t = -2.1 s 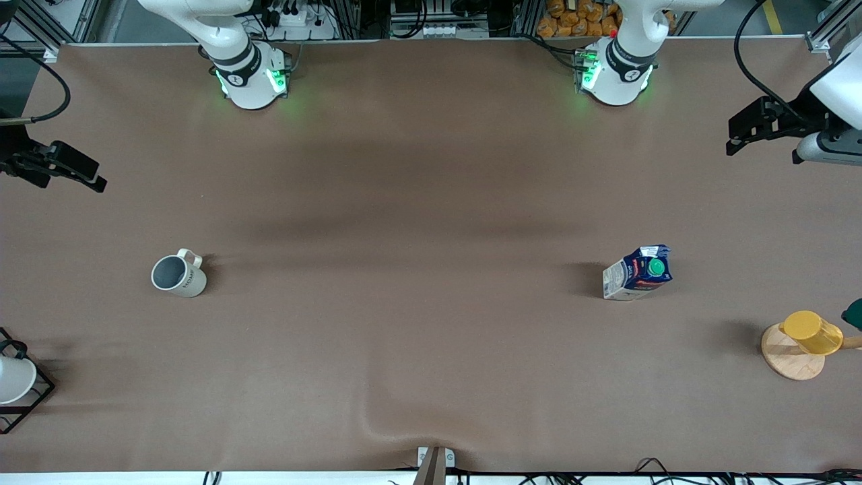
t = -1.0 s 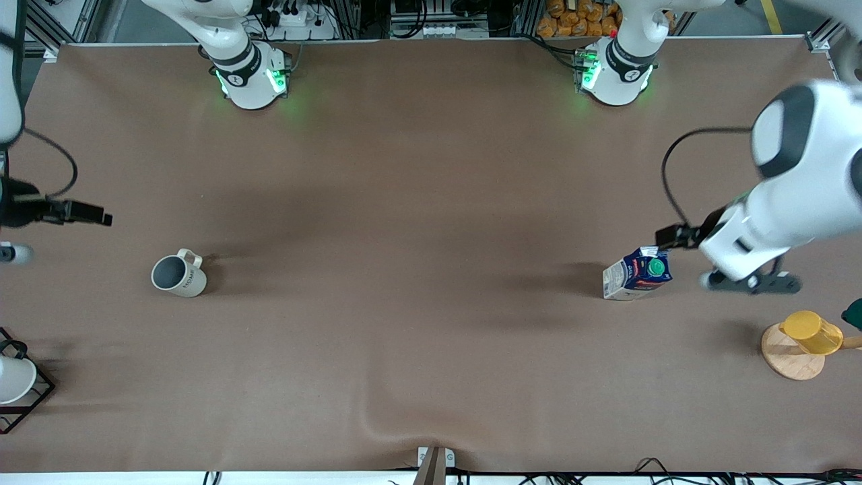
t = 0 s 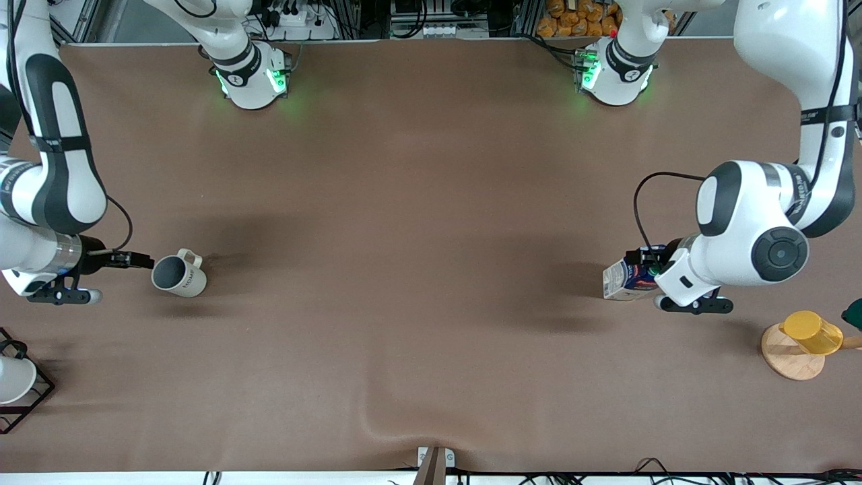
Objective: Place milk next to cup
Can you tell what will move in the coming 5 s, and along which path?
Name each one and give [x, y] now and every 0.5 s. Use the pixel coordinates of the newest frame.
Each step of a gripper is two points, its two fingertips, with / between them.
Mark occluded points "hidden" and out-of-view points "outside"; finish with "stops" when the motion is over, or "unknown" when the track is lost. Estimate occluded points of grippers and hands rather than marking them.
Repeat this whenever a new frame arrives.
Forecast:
white mug with grey interior: [178, 273] [178, 273] [180, 272] [212, 262] [287, 258] [375, 268] [431, 273] [446, 272] stops
blue and white milk carton: [637, 273] [637, 273] [640, 281] [632, 284] [621, 283] [616, 283] [613, 283] [606, 278] [565, 255] [491, 209] [443, 188]
robot's left gripper: [633, 260]/[674, 261] [633, 266]/[657, 266] [644, 274]/[660, 274] [643, 274]/[657, 274] [621, 272]/[635, 271] [622, 273]/[635, 272] [617, 272]/[631, 271] [612, 270]/[625, 269] [572, 246]/[585, 244] [489, 190]/[502, 188] [436, 168]/[449, 165]
robot's right gripper: [120, 263]/[150, 264] [138, 270]/[157, 270] [157, 271]/[158, 271] [179, 259]/[180, 259] [262, 251]/[264, 252] [355, 257]/[356, 258] [419, 260]/[420, 260] [424, 253]/[434, 264] [328, 233]/[359, 263] [179, 242]/[219, 261] [115, 247]/[157, 261]

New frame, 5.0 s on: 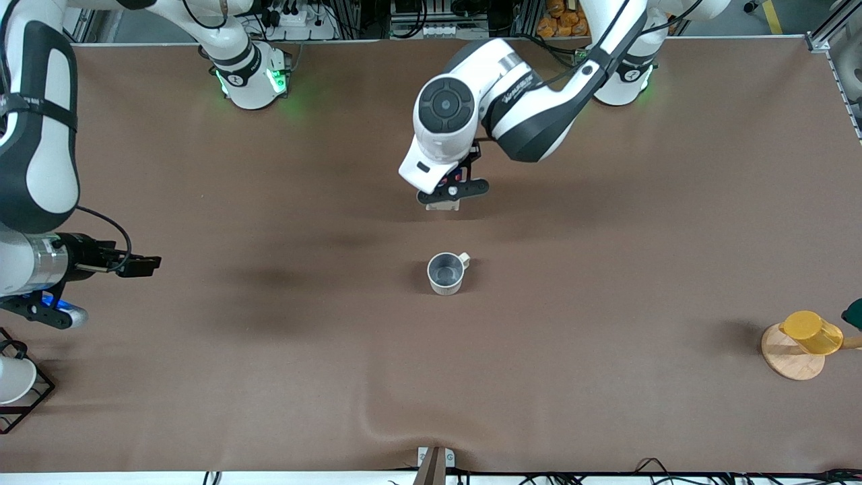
blue and white milk carton: [443, 187] [443, 200] hidden [448, 224] [448, 227] stops
robot's left gripper: [437, 167]/[450, 165] [436, 183]/[448, 181] [443, 197]/[456, 195] [445, 212]/[457, 210] [444, 218]/[456, 216] [443, 223]/[455, 221] [444, 227]/[456, 225] [435, 228]/[463, 224] [423, 224]/[463, 218] [488, 227]/[535, 218] [611, 223]/[665, 221]
robot's right gripper: [115, 247]/[157, 261] [93, 202]/[137, 216] [80, 191]/[126, 201] [52, 192]/[102, 202] [41, 191]/[91, 201] stops

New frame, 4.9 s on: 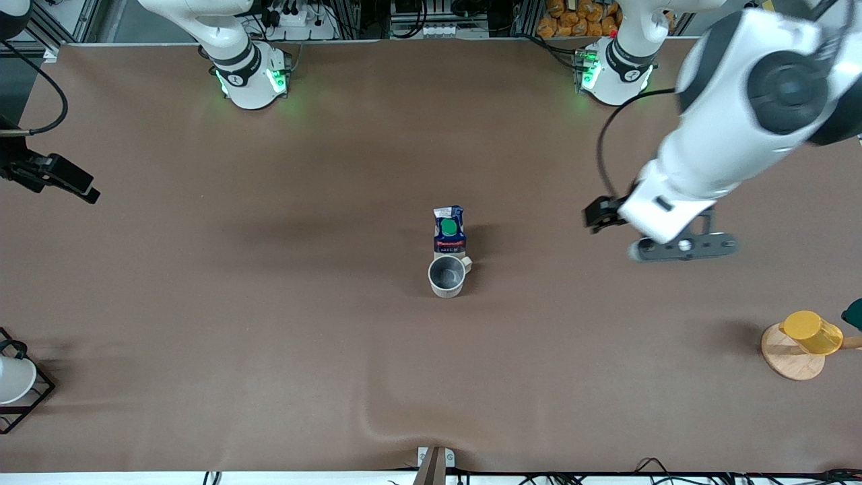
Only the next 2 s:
robot's left gripper: [590, 230]/[643, 226] [715, 168]/[776, 165] [744, 132]/[809, 133] [737, 148]/[800, 150] [736, 150]/[799, 153]

